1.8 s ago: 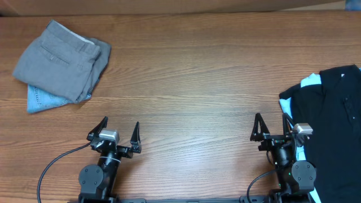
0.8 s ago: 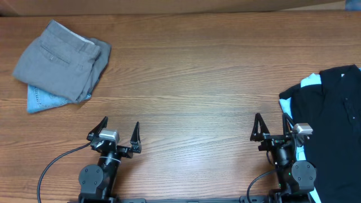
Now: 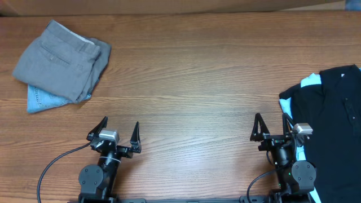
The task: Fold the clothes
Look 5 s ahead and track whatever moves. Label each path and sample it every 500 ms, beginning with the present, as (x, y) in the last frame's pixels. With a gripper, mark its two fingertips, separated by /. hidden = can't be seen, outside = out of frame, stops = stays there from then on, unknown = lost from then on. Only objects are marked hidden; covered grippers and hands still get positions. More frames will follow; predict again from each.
robot's left gripper: (107, 118)/(136, 122) (95, 110)/(129, 116) (87, 102)/(123, 106) (91, 85)/(126, 86) (100, 89)/(132, 90) (101, 89)/(133, 90) stops
robot's right gripper: (257, 115)/(283, 115) (251, 117)/(277, 111) (255, 112)/(283, 109) (249, 83)/(276, 88) (271, 79)/(297, 94) (290, 84)/(310, 103) (294, 99)/(301, 105) (306, 92)/(307, 93) (324, 105)/(324, 105) (308, 85)/(309, 86) (303, 85)/(303, 85)

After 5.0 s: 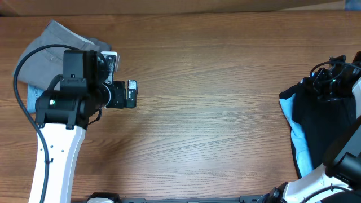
black polo shirt: (332, 130) (326, 112) (272, 114) (228, 117) (228, 117) (228, 117) (228, 117) (228, 117) (228, 117) (228, 117) (202, 112)
robot's left gripper: (104, 90)/(135, 91) (105, 91)/(136, 91) (76, 83)/(115, 83) (72, 80)/(113, 81) (141, 71)/(161, 75) (168, 81)/(182, 84) (166, 81)/(167, 81) (138, 78)/(147, 78) (161, 65)/(180, 70) (167, 73)/(168, 73) (129, 71)/(129, 71)
robot's right gripper: (303, 85)/(303, 85) (293, 58)/(293, 58) (173, 71)/(181, 70) (191, 59)/(212, 60) (234, 53)/(259, 57) (238, 64)/(265, 69) (241, 67)/(268, 72) (244, 67)/(272, 72) (245, 69)/(273, 75) (246, 72)/(274, 77) (247, 72)/(276, 78)

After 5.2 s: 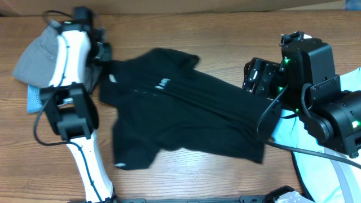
black polo shirt: (175, 108) (172, 108) (171, 108) (171, 108) (171, 108) (171, 108) (171, 108) (171, 108) (171, 108) (177, 105) (194, 95)
robot's left gripper: (101, 63)/(102, 63) (84, 50)/(99, 47) (116, 48)/(132, 47) (121, 50)/(137, 50) stops
robot's right gripper: (248, 72)/(279, 78) (276, 64)/(307, 82) (279, 83)/(295, 93) (275, 117)/(280, 121) (278, 125)/(279, 126) (297, 116)/(301, 121) (269, 87)/(283, 98) (265, 90)/(278, 98) (262, 100)/(270, 104) (271, 75)/(271, 75) (277, 28)/(297, 42)

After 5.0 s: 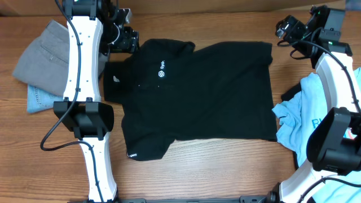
robot's left gripper: (119, 52)/(139, 51) (127, 29)/(140, 31) (166, 43)/(176, 47) (174, 47)/(181, 50) (173, 46)/(173, 46) (150, 28)/(150, 28) (155, 34)/(165, 35) (172, 44)/(183, 48) (169, 44)/(179, 48) (169, 45)/(170, 45) (129, 12)/(130, 12)
robot's right gripper: (277, 28)/(297, 42) (268, 55)/(286, 68) (261, 57)/(281, 68) (260, 63)/(280, 74) stops

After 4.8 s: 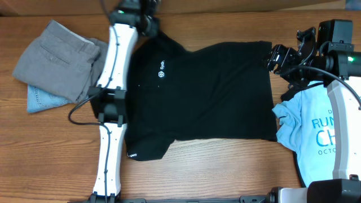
black polo shirt: (193, 95) (191, 91) stops
robot's left gripper: (149, 25)/(149, 25) (116, 16)/(134, 16) (91, 11)/(117, 13) (58, 13)/(95, 15) (57, 57)/(95, 55) (87, 88)/(117, 83) (99, 114)/(124, 108) (125, 154)/(139, 148) (123, 158)/(134, 153) (131, 160)/(142, 156) (137, 154)/(142, 152)
robot's right gripper: (260, 64)/(280, 76) (259, 66)/(280, 78) (261, 91)/(279, 105) (262, 127)/(274, 141) (270, 131)/(277, 142) (265, 130)/(270, 138) (270, 134)/(270, 134) (276, 125)/(276, 125) stops

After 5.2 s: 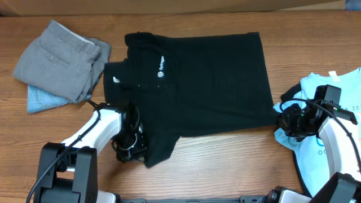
robot's left gripper: (145, 160)/(145, 160) (144, 136)/(150, 134) (143, 145)/(149, 143) (149, 124)/(158, 121) (151, 131)/(159, 128) (141, 124)/(152, 123) (146, 123)/(153, 124) (147, 121)/(155, 123) (145, 121)/(151, 123) (149, 127)/(149, 127) (140, 128)/(140, 128)

